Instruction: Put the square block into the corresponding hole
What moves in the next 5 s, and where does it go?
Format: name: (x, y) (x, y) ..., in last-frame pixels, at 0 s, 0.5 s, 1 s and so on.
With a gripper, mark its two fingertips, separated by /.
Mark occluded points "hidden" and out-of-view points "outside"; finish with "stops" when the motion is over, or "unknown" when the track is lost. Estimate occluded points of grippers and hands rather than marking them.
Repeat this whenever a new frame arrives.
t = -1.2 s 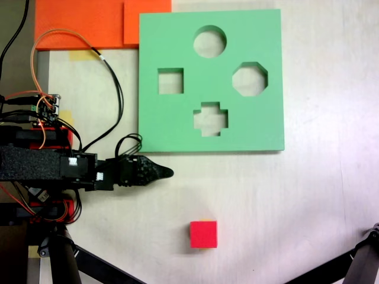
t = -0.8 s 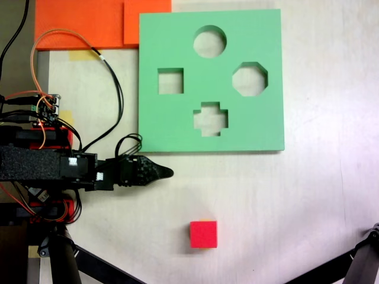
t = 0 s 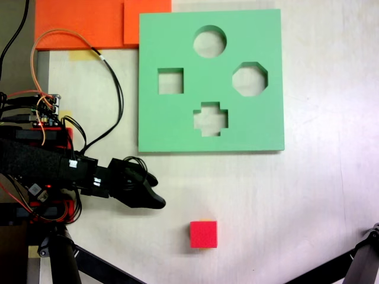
red square block: (204, 234) (204, 234) (204, 234) hidden hidden hidden (188, 108) (182, 98) (173, 83) (168, 78) (168, 78)
black gripper: (165, 204)/(157, 183) (168, 232)/(168, 202) (172, 260)/(178, 221) (180, 253)/(185, 219) (188, 246)/(192, 217) (194, 226)/(196, 200) (189, 150)/(187, 125) (180, 110)/(178, 85) (170, 94)/(170, 69) (164, 96)/(167, 62) (172, 98)/(173, 61)

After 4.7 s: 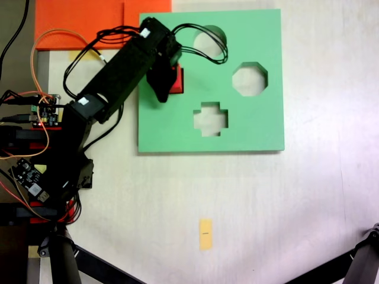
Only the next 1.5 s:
black gripper: (163, 101)/(167, 62) (179, 96)/(176, 60) (224, 167)/(208, 156) (174, 177)/(167, 174)

